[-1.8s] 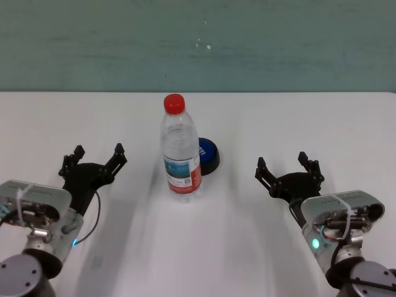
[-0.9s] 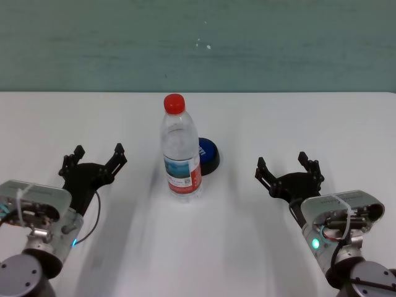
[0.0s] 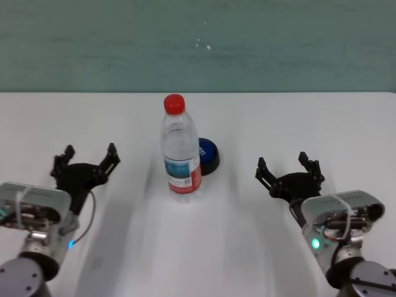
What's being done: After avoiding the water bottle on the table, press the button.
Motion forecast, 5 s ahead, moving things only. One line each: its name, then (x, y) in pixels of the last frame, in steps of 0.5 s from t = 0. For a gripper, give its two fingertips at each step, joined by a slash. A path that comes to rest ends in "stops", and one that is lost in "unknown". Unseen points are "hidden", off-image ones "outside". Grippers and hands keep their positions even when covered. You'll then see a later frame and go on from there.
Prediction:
robot's left gripper: (58, 142)/(100, 148) (48, 159)/(92, 167) (66, 179)/(110, 192) (95, 182)/(136, 200) (115, 177)/(154, 199) (120, 170)/(159, 193) (122, 161)/(160, 185) (123, 158)/(161, 182) (123, 158)/(161, 182) (117, 161)/(155, 188) (93, 165)/(132, 195)

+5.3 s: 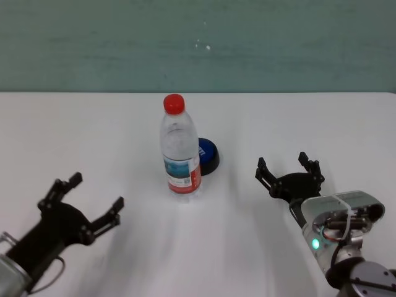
robot's left gripper: (72, 163)/(112, 192) (45, 154)/(84, 182) (41, 136)/(78, 163) (57, 120)/(93, 144) (76, 109)/(109, 133) (92, 106)/(124, 128) (109, 101)/(139, 122) (122, 99)/(152, 121) (126, 102)/(155, 124) (129, 105)/(158, 127) (131, 105)/(159, 128)

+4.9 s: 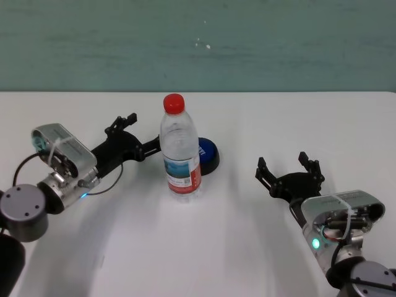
robot's left gripper: (130, 105)/(159, 128) (131, 106)/(160, 128) (117, 105)/(147, 128) (75, 106)/(110, 128) (49, 113)/(88, 137) (59, 133)/(99, 158) (79, 148)/(119, 173) (84, 156)/(124, 179) (85, 159)/(125, 181) (87, 159)/(126, 180) (92, 160)/(131, 181)

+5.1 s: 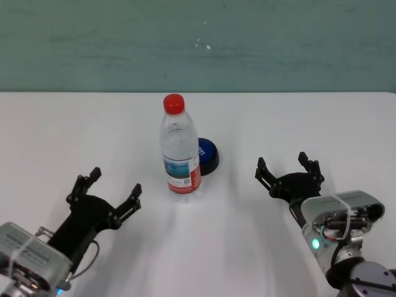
robot's right gripper: (260, 155)/(298, 150) (260, 155)/(298, 150) (260, 155)/(298, 150) (260, 155)/(298, 150) (260, 155)/(298, 150) (260, 155)/(298, 150) (260, 156)/(299, 151) (260, 159)/(298, 151) (258, 165)/(294, 152) (258, 176)/(292, 157) (257, 189)/(289, 165)

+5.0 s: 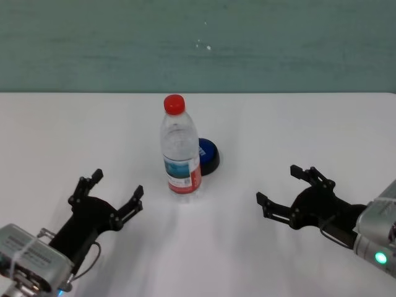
robot's right gripper: (257, 189)/(289, 165) (260, 186)/(291, 162) (258, 179)/(290, 156) (256, 179)/(288, 156) (256, 179)/(288, 156) (259, 168)/(291, 144) (272, 144)/(303, 121) (272, 132)/(302, 110) (261, 126)/(289, 106) (252, 118)/(280, 99) (241, 117)/(268, 99)

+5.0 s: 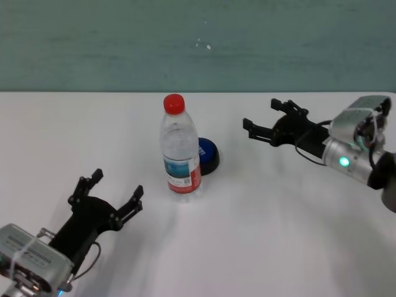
robot's right gripper: (241, 117)/(268, 99) (230, 120)/(255, 101) (224, 127)/(249, 107) (221, 132)/(246, 112) (220, 132)/(244, 113) (216, 126)/(240, 107) (207, 123)/(230, 103) (203, 122)/(226, 103) (199, 121)/(220, 103) (192, 125)/(213, 106) (193, 131)/(214, 113)

